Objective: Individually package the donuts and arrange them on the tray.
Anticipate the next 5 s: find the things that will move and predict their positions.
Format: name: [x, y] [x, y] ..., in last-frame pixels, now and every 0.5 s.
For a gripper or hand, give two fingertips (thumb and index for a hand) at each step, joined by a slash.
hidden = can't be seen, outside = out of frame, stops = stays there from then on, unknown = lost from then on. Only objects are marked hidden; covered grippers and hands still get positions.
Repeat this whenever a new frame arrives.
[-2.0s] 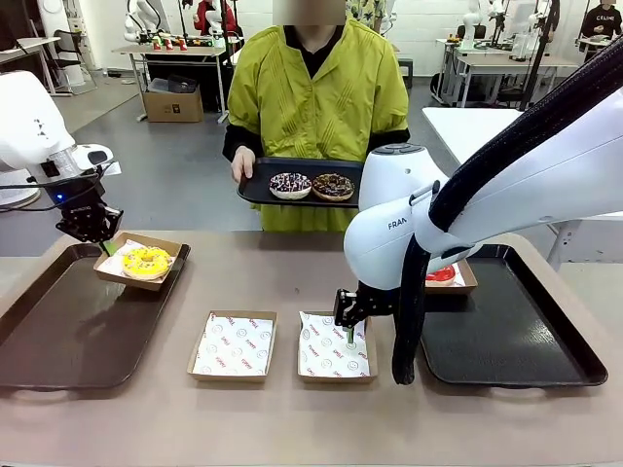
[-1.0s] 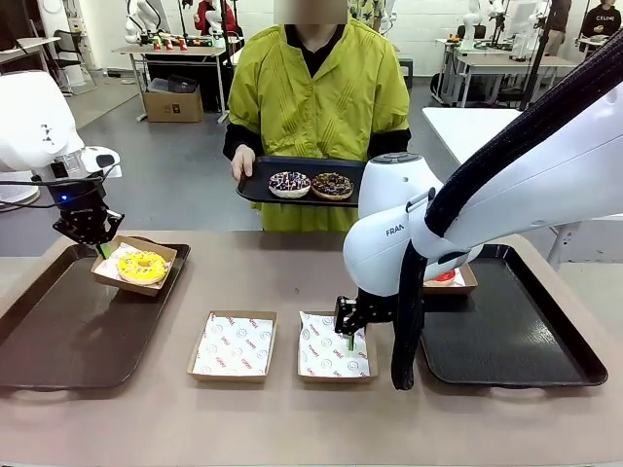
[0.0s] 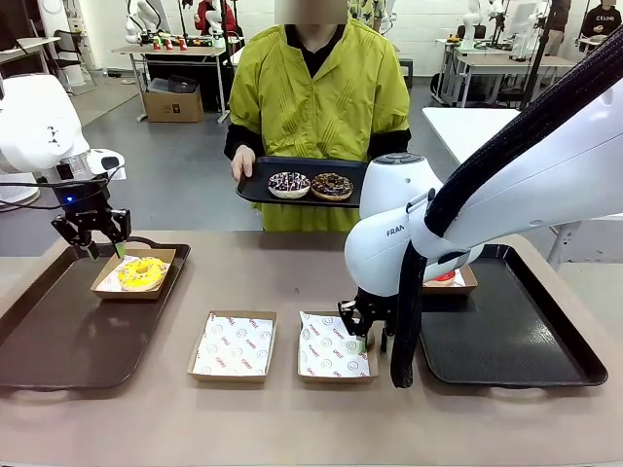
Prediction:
paper-lined cardboard box: [337, 347] [341, 349] [339, 335] [348, 244] [343, 243] [338, 242] stops
chocolate sprinkle donut: [332, 186] [331, 186] [331, 186] [330, 184] [328, 187] [327, 190] [325, 193] [322, 189] [328, 236] [330, 244] [331, 242]
white-striped chocolate donut: [288, 185] [288, 185] [288, 184] [287, 183] [285, 186] [283, 189] [281, 192] [284, 193] [287, 197] [285, 198] [273, 198]
small black tray: [310, 182] [310, 182] [310, 181] [309, 180] [307, 182] [305, 185] [304, 187] [306, 188] [311, 192] [307, 194] [294, 194]
hand on the left: [248, 175]/[237, 181] [248, 175]/[237, 181] [248, 174]/[237, 180] [248, 173]/[237, 179] [268, 183]/[266, 187] [288, 192]/[295, 195] [309, 201]/[324, 203] [305, 198]/[321, 199] [309, 252]/[325, 250] [272, 202]/[267, 210] [234, 188]/[224, 194]
robot's left gripper: [121, 257]/[97, 259] [126, 253]/[87, 255] [110, 228]/[78, 240] outside outside outside stops
robot's right gripper: [374, 349]/[373, 349] [372, 349]/[371, 349] [374, 325]/[373, 325] [385, 243]/[384, 243] [370, 232]/[370, 232] [368, 237]/[367, 237] stops

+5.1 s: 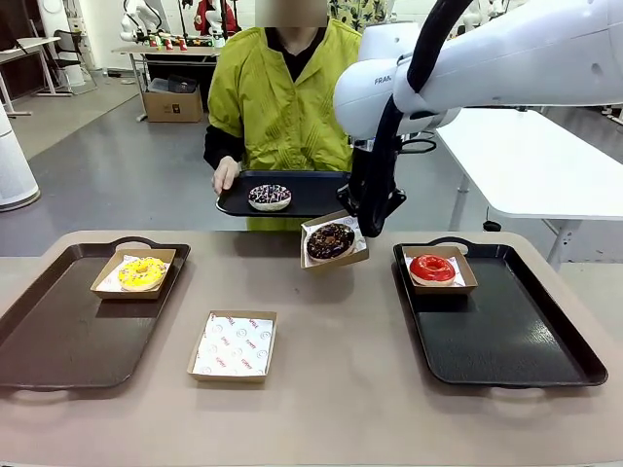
paper-lined cardboard box: [334, 240] [395, 241] [468, 276] [492, 294] [497, 300] [498, 297] [499, 297] [509, 300] [519, 307] [506, 311] [490, 313]
chocolate sprinkle donut: [331, 242] [390, 246] [461, 283] [482, 301] [487, 305] [487, 303] [488, 303] [499, 306] [510, 312] [498, 316] [484, 317]
white-striped chocolate donut: [270, 197] [261, 197] [260, 197] [274, 195] [286, 191] stops
small black tray: [291, 194] [282, 194] [281, 194] [296, 192] [308, 189] stops
hand on the left: [227, 188]/[217, 194] [215, 189]/[207, 195] [214, 189]/[205, 195] [229, 185]/[220, 191] [241, 181]/[233, 188] stops
hand on the right: outside [347, 192]/[356, 198] [347, 193]/[357, 199] [361, 191]/[372, 197] [373, 188]/[384, 195] stops
robot's left gripper: outside outside [40, 193]/[4, 212] [114, 230]/[72, 235] [151, 263]/[108, 265] [151, 262]/[108, 265] [151, 262]/[108, 265] [161, 269]/[117, 269] [198, 282]/[153, 279] [219, 294]/[175, 294] [219, 311]/[176, 309]
robot's right gripper: [366, 235]/[366, 235] [422, 227]/[421, 227] [510, 267]/[509, 267] [537, 294]/[536, 294] [531, 298]/[530, 298] [532, 295]/[531, 295] [532, 295]/[531, 295] [543, 297]/[542, 297] [558, 308]/[557, 308] [543, 309]/[542, 309] [520, 309]/[519, 308]

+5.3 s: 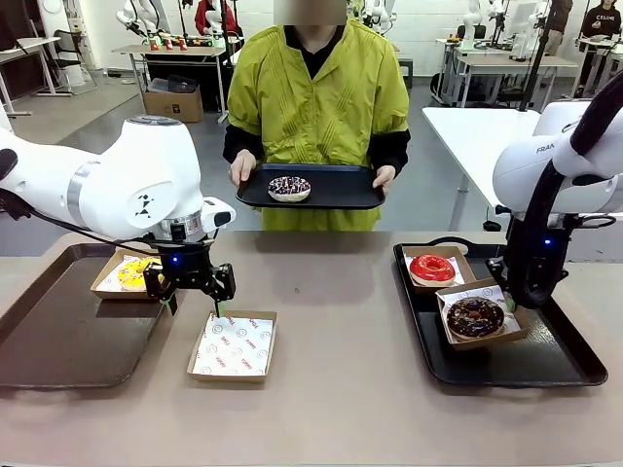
paper-lined cardboard box: [234, 346] [234, 346] [234, 346] [234, 346] [233, 347] [228, 336] [218, 277] [222, 228] [228, 211] stops
white-striped chocolate donut: [289, 189] [289, 188] [289, 188] [289, 188] [289, 189] [289, 188] [287, 187] [287, 186] [286, 185] [284, 185] [284, 177]
hand on the left: [243, 179]/[237, 186] [244, 178]/[237, 185] [244, 178]/[237, 184] [244, 178]/[237, 185] [244, 178]/[237, 185] [244, 178]/[236, 184] [243, 177]/[236, 183] [243, 174]/[234, 182] [274, 150]/[265, 162] [275, 177]/[286, 183] [272, 181]/[289, 184]
robot's left gripper: [220, 315]/[177, 313] [227, 323]/[184, 320] [224, 337]/[180, 333] [206, 343]/[197, 343] [206, 344]/[198, 344] [201, 343]/[201, 342] [190, 282]/[189, 282] [191, 221]/[190, 221] [199, 205]/[199, 205] stops
robot's right gripper: [514, 310]/[514, 310] [512, 312]/[511, 311] [515, 312]/[510, 312] [521, 313]/[500, 310] [535, 310]/[488, 304] [537, 304]/[487, 297] [575, 260]/[535, 232] outside outside outside outside

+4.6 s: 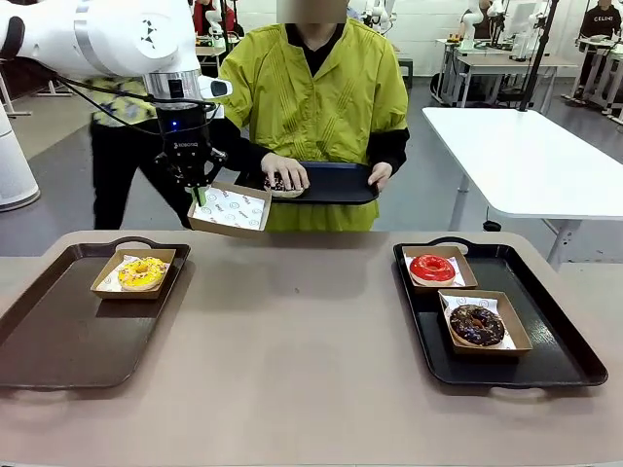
paper-lined cardboard box: [230, 209] [230, 210] [231, 211] [230, 214] [229, 214] [228, 214] [150, 218] [99, 251] [81, 274] [77, 278] [76, 293]
white-striped chocolate donut: [284, 185] [284, 175] [255, 181] [233, 214] [234, 215] [235, 215] [160, 222] [111, 254] [91, 278] [88, 283] [88, 299]
small black tray: [306, 183] [306, 184] [307, 184] [311, 184] [303, 188] [296, 192] [289, 192] [290, 192] [297, 189] [337, 179] [391, 163]
hand on the left: [273, 186]/[289, 189] [272, 180]/[289, 183] [243, 181]/[261, 187] [207, 220]/[224, 227] [217, 200]/[221, 206] [227, 181]/[218, 185] [220, 183]/[212, 190] [220, 184]/[213, 191] [227, 183]/[221, 192] [273, 180]/[274, 192] [349, 171]/[350, 182]
hand on the right: [369, 182]/[380, 189] [369, 184]/[380, 190] [370, 183]/[381, 190] [372, 183]/[383, 190] [366, 187]/[376, 194] [359, 192]/[369, 198] [354, 192]/[364, 198] [354, 190]/[365, 196] [360, 185]/[371, 191] [393, 170]/[398, 174] [405, 141]/[429, 148]
robot's left gripper: [201, 205]/[201, 205] [202, 205]/[201, 205] [202, 205]/[201, 205] [202, 205]/[201, 205] [202, 205]/[201, 205] [199, 204]/[198, 204] [119, 202]/[118, 202] [57, 253]/[57, 253] [44, 270]/[44, 270] [44, 271]/[44, 271] [44, 286]/[44, 286]

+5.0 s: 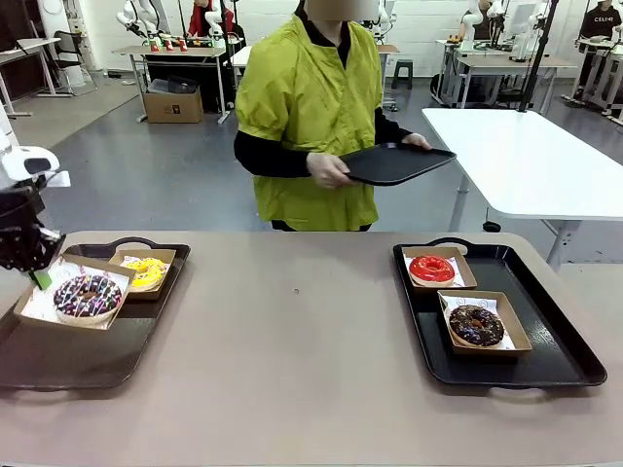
paper-lined cardboard box: [76, 293] [76, 313] [75, 329] [74, 340] stops
white-striped chocolate donut: [88, 299] [86, 318] [85, 334] [82, 342] stops
small black tray: [391, 163] [430, 159] [471, 155] [512, 159] [528, 171] [533, 179] stops
hand on the left: [349, 171]/[350, 182] [415, 173]/[411, 180] [486, 176]/[475, 181] [535, 184]/[525, 187] [548, 190]/[543, 200] [551, 197]/[557, 207] stops
hand on the right: [405, 141]/[429, 148] [426, 137]/[449, 141] [451, 136]/[469, 135] [473, 139]/[486, 137] [493, 150]/[504, 144] [497, 161]/[511, 153] stops
robot's left gripper: [44, 286]/[44, 286] [42, 317]/[42, 317] [48, 323]/[38, 323] [56, 319]/[29, 319] [59, 310]/[17, 312] [59, 291]/[15, 299] outside outside outside outside outside

